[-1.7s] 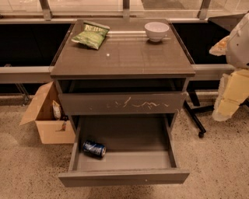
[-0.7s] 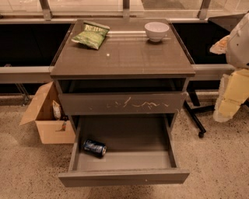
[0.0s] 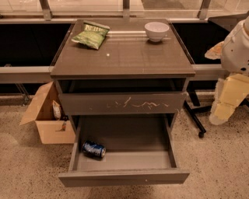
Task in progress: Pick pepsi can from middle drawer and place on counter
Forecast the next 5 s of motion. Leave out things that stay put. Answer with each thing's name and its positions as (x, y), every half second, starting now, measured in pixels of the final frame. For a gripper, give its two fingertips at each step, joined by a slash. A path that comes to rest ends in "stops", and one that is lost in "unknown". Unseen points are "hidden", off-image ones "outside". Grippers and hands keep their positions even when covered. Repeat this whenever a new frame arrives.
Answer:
robot gripper: (205, 56)/(215, 122) (190, 73)/(200, 133) (182, 81)/(193, 138) (174, 89)/(185, 143) (156, 107)/(166, 154) (144, 118)/(152, 161) (139, 123)/(145, 163) (135, 123)/(141, 161) (127, 124)/(131, 159) (121, 125)/(121, 158) (112, 124)/(111, 158)

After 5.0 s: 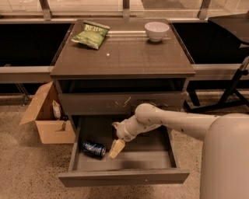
blue pepsi can: (94, 149) (94, 149) (94, 148) (94, 148) (95, 148) (94, 149) (93, 150) (93, 146) (99, 138) (103, 135) (102, 135)
robot gripper: (112, 124)/(111, 158) (109, 125)/(107, 158) (107, 126)/(103, 158) (103, 127)/(98, 159) (98, 129)/(93, 160) (94, 135)/(90, 158) (90, 141)/(87, 155) (89, 137)/(88, 151) (95, 130)/(94, 144) (98, 127)/(99, 141) (96, 127)/(97, 141)

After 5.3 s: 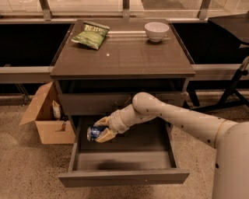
blue pepsi can: (100, 134) (101, 127) (102, 121) (104, 109) (107, 89) (109, 76) (108, 72) (99, 62) (93, 51) (95, 48) (95, 50)
robot gripper: (94, 125)/(96, 140) (94, 118)/(98, 135) (95, 111)/(99, 129) (96, 99)/(101, 119) (98, 78)/(105, 99) (100, 65)/(106, 87) (98, 61)/(103, 83) (90, 51)/(96, 72) (84, 40)/(89, 60) (87, 37)/(89, 56) (89, 39)/(89, 57)

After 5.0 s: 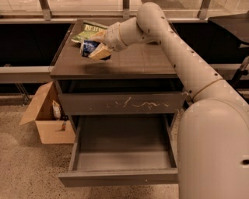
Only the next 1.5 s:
blue pepsi can: (95, 50) (95, 57) stops
robot gripper: (89, 39)/(89, 57) (94, 33)/(93, 65) (101, 26)/(98, 67) (106, 23)/(101, 66)

